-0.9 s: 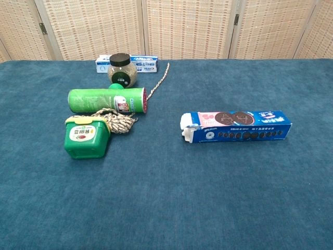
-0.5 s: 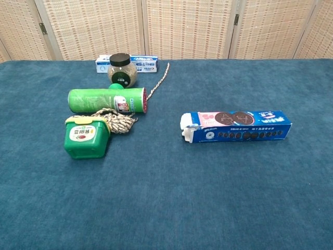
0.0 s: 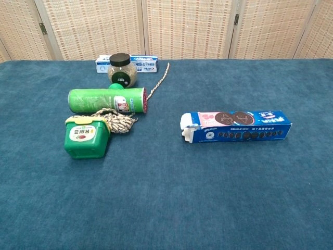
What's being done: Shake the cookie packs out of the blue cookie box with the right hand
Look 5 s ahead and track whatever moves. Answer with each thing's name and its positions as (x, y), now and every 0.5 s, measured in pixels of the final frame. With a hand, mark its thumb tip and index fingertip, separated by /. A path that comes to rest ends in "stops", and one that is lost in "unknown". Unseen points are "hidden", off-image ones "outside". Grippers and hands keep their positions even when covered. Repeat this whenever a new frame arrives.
blue cookie box: (237, 127) (237, 127) (237, 127) (237, 126) (238, 124) (261, 114) (296, 97) (316, 81) (323, 63) (273, 73) (247, 128)
blue cookie pack: hidden hidden hidden hidden hidden hidden hidden (281, 111) (289, 118) (289, 118) hidden
right robot hand: outside outside (308, 125)/(285, 99) (288, 129)/(275, 108) (285, 128)/(276, 111) (310, 105)/(299, 88) outside outside outside outside (300, 124)/(291, 104)

